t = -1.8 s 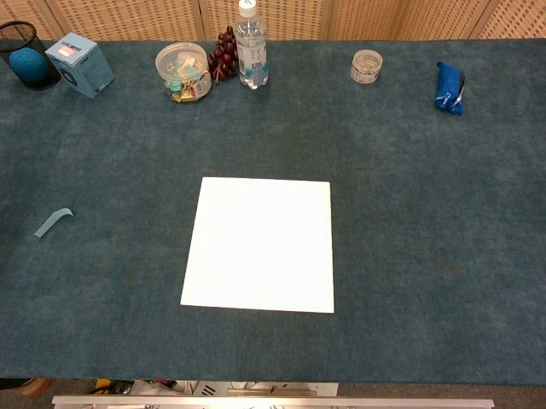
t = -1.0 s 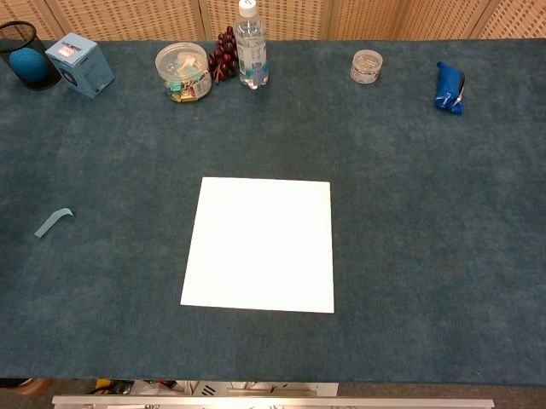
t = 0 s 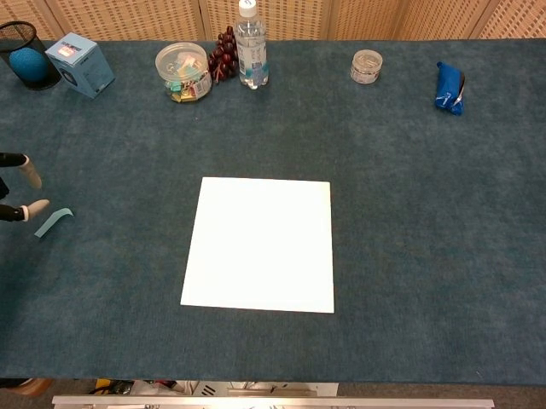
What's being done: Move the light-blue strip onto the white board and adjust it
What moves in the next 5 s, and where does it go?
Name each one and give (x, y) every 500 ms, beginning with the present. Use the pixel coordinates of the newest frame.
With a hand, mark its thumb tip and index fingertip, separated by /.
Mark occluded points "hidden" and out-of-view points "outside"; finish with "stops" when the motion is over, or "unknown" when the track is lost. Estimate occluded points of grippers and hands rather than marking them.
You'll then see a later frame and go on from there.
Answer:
light-blue paper strip: (54, 220) (54, 220) (54, 220) (54, 220) (54, 219) (54, 218) (56, 218) (59, 215) (62, 210) (74, 191) (123, 181)
left robot hand: (48, 202)/(39, 187) (57, 216)/(48, 201) (57, 223)/(48, 208) (55, 230)/(48, 213) (48, 233)/(49, 214) (47, 231)/(50, 216) (50, 228)/(51, 218) (53, 222)/(54, 215) (58, 214)/(59, 209) (69, 192)/(72, 188) (117, 181)/(121, 176)

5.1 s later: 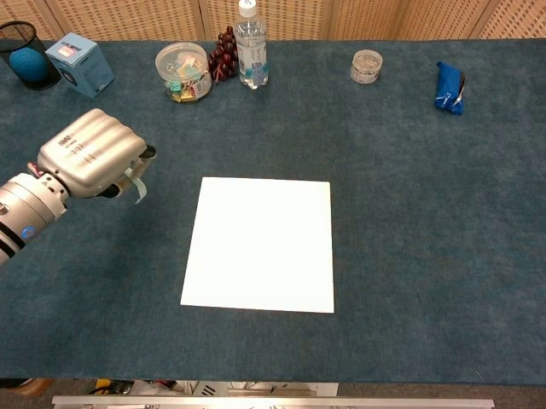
light-blue paper strip: (136, 181) (205, 214) (225, 228) (229, 230) (229, 224) stops
left robot hand: (131, 181)/(135, 176) (200, 211)/(206, 209) (221, 222)/(229, 220) (230, 230)/(263, 222) (220, 215)/(258, 188) (152, 161)/(180, 135) (104, 164)/(127, 133) (101, 184)/(124, 159) (73, 184)/(94, 156) (39, 175)/(58, 145) (25, 174)/(43, 142)
right robot hand: outside outside outside outside outside outside (544, 92)/(511, 102) (505, 103)/(467, 121) (405, 157)/(369, 173) (318, 204)/(284, 216) (273, 229)/(245, 239)

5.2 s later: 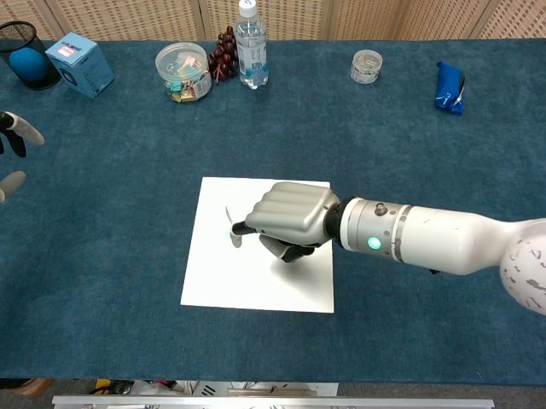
light-blue paper strip: (229, 223) (230, 223) (237, 227) (240, 229) stops
left robot hand: (24, 175)/(43, 143) (26, 176)/(44, 145) (26, 176)/(44, 145) (26, 176)/(44, 145) (26, 175)/(44, 145) (25, 174)/(43, 144) (20, 173)/(38, 142) (17, 172)/(35, 141) (12, 169)/(29, 138) (2, 164)/(18, 130) outside
right robot hand: (262, 237)/(237, 246) (253, 228)/(233, 237) (253, 228)/(234, 235) (254, 228)/(236, 235) (252, 229)/(234, 236) (251, 227)/(233, 233) (243, 227)/(224, 234) (241, 229)/(222, 236) (249, 212)/(228, 218) (344, 146)/(318, 132) (448, 116)/(422, 77)

